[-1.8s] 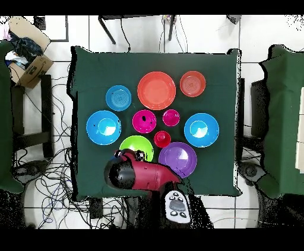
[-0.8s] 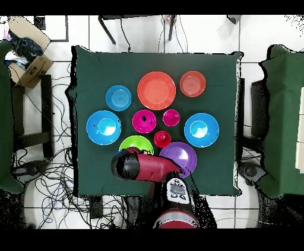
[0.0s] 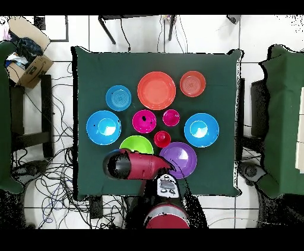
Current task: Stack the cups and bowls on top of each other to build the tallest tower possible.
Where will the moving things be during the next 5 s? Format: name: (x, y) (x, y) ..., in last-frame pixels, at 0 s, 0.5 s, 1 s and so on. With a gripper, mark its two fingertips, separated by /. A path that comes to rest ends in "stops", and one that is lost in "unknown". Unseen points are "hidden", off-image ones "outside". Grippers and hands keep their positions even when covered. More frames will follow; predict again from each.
lime green bowl: (136, 152) (136, 152) (134, 153) (129, 154) (129, 154) (132, 153) (136, 154) stops
gripper: (126, 153)/(135, 153) (123, 154)/(132, 154) (119, 156)/(128, 156) (118, 158)/(127, 157) (120, 159)/(129, 159) (121, 156)/(130, 155) (120, 148)/(129, 147) (119, 142)/(129, 142) stops

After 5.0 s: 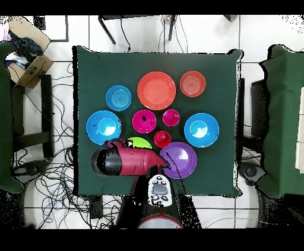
gripper: (119, 141)/(128, 141) (119, 142)/(128, 141) (120, 138)/(129, 138) (125, 124)/(134, 124) (124, 111)/(133, 112) (116, 107)/(125, 108) (117, 104)/(126, 105) (115, 104)/(124, 104) (116, 106)/(125, 106) (118, 108)/(127, 109) (121, 110)/(130, 111)

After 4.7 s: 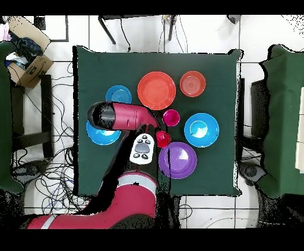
gripper: (119, 109)/(128, 109) (123, 113)/(132, 114) (127, 121)/(136, 122) (132, 126)/(141, 127) (135, 122)/(144, 122) (136, 122)/(144, 122) (136, 124)/(145, 124) (136, 124)/(145, 124) (137, 124)/(146, 124) (137, 123)/(146, 124) (134, 119)/(143, 120)

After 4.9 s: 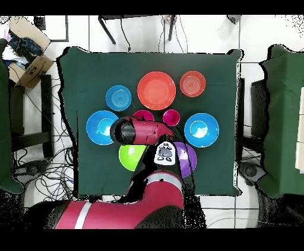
gripper: (135, 120)/(144, 120) (128, 117)/(137, 117) (117, 118)/(126, 119) (109, 120)/(118, 120) (109, 120)/(118, 120) (109, 123)/(118, 123) (110, 123)/(119, 123) (112, 123)/(120, 123) (113, 123)/(122, 123) (113, 121)/(122, 121) (113, 119)/(122, 119)

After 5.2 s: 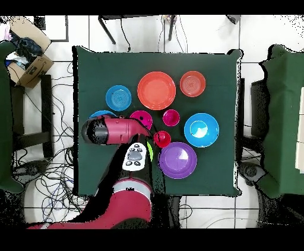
large blue bowl: (104, 128) (104, 125) (104, 125) (106, 126) (108, 127) (109, 130) (108, 130) (106, 132) (103, 130) (98, 126) (95, 121)
gripper: (114, 118)/(123, 117) (118, 117)/(127, 117) (119, 117)/(128, 117) (118, 116)/(127, 116) (117, 114)/(126, 115) (114, 115)/(122, 115) (112, 115)/(121, 116) (110, 118)/(119, 118) (112, 120)/(118, 120) (112, 121)/(112, 121) (110, 119)/(110, 119)

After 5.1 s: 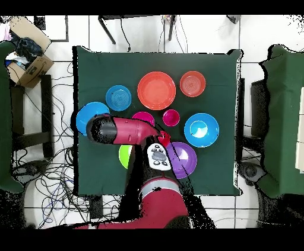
large blue bowl: (94, 120) (91, 127) (93, 117) (112, 104) (142, 107) (159, 108) (166, 118) (162, 125) (154, 130) (151, 134) (142, 134)
gripper: (110, 119)/(110, 119) (107, 125)/(107, 125) (110, 116)/(110, 116) (131, 107)/(131, 107) (156, 111)/(156, 111) (174, 112)/(174, 112) (184, 119)/(184, 119) (179, 126)/(179, 126) (171, 129)/(171, 129) (169, 132)/(169, 132) (161, 132)/(161, 132)

